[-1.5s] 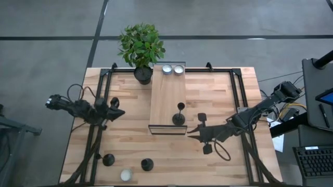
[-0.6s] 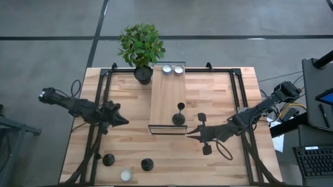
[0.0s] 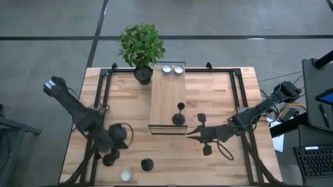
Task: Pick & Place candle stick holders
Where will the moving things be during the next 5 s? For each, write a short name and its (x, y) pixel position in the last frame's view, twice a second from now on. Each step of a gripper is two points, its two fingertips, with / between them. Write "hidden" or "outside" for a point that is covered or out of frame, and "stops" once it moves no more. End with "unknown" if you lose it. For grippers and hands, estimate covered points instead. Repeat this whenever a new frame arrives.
white tealight candle: (126, 176) (126, 176) (126, 176) hidden hidden hidden hidden hidden (120, 146) (138, 114) (155, 84)
robot's left gripper: (128, 149)/(128, 149) (128, 163)/(129, 166) (126, 166)/(127, 171) (125, 166)/(126, 171) (128, 168)/(128, 173) (128, 168)/(128, 173) (127, 170)/(127, 171) (122, 168)/(122, 168) (117, 140)/(117, 140) (131, 103)/(131, 103) (150, 79)/(150, 79)

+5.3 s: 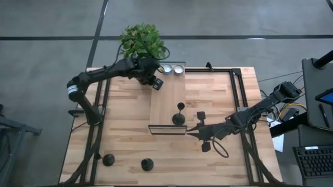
white tealight candle: (158, 83) (158, 84) (158, 85) hidden hidden hidden hidden hidden hidden hidden (157, 72)
robot's left gripper: (154, 80)/(154, 80) (155, 80)/(155, 81) (154, 78)/(156, 80) (157, 88)/(158, 90) (159, 96)/(159, 96) (158, 92)/(158, 92) (157, 83)/(157, 83) (162, 83)/(162, 83) (159, 82)/(159, 82) (158, 78)/(158, 78) (158, 76)/(158, 76)

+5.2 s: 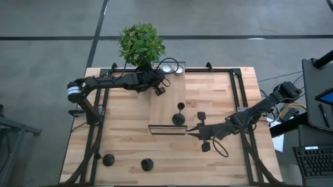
short black candlestick holder: (147, 165) (147, 165) (147, 165) (147, 165) (147, 165) (147, 165) (147, 165) (148, 165) (149, 164) (153, 157) (155, 135)
robot's left gripper: (158, 75)/(158, 75) (157, 80)/(157, 80) (151, 94)/(151, 94) (139, 133)/(139, 133) (137, 149)/(137, 152) (141, 157)/(139, 162) (146, 164)/(145, 169) (148, 162)/(148, 165) (149, 162)/(149, 162) (151, 157)/(151, 157) (149, 132)/(149, 132)

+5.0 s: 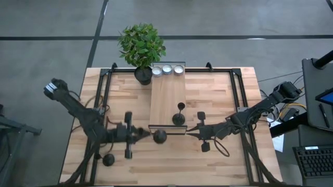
short black candlestick holder: (155, 135) (157, 116) (163, 115) (165, 115) (165, 116) stops
robot's left gripper: (149, 132)/(149, 132) (155, 105)/(155, 105) (163, 108)/(163, 108) (165, 110)/(165, 111) (165, 112)/(165, 112) (165, 112)/(165, 112) (168, 113)/(169, 114) (168, 113)/(169, 114) (165, 112)/(166, 116) (146, 126)/(146, 130) (127, 152)/(126, 157)

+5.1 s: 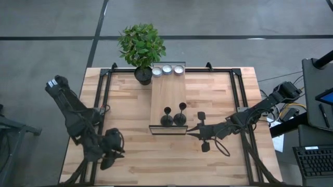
tall black candlestick holder: (106, 159) (106, 159) (106, 159) (106, 159) (106, 159) (106, 159) (106, 159) (105, 159) (107, 157) (116, 148) (125, 130)
robot's left gripper: (125, 153)/(124, 157) (120, 153)/(120, 157) (108, 152)/(109, 156) (99, 157)/(101, 160) (97, 151)/(100, 155) (96, 154)/(101, 159) (96, 156)/(100, 161) (96, 157)/(99, 160) (99, 153)/(101, 157) (106, 145)/(108, 149) (113, 129)/(115, 134)

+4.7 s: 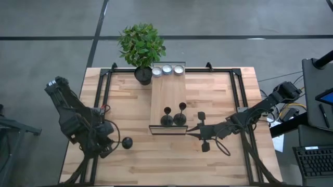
tall black candlestick holder: (120, 142) (129, 123) (136, 114) (143, 116) (149, 117) (150, 119) (150, 119) (150, 118) (150, 113) (150, 110) (150, 115)
robot's left gripper: (109, 141)/(111, 145) (115, 122)/(117, 126) (123, 112)/(124, 117) (130, 111)/(132, 115) (138, 110)/(140, 115) (141, 112)/(143, 117) (139, 109)/(141, 114) (140, 109)/(141, 113) (140, 105)/(141, 110) (140, 101)/(142, 106) (140, 105)/(141, 109)

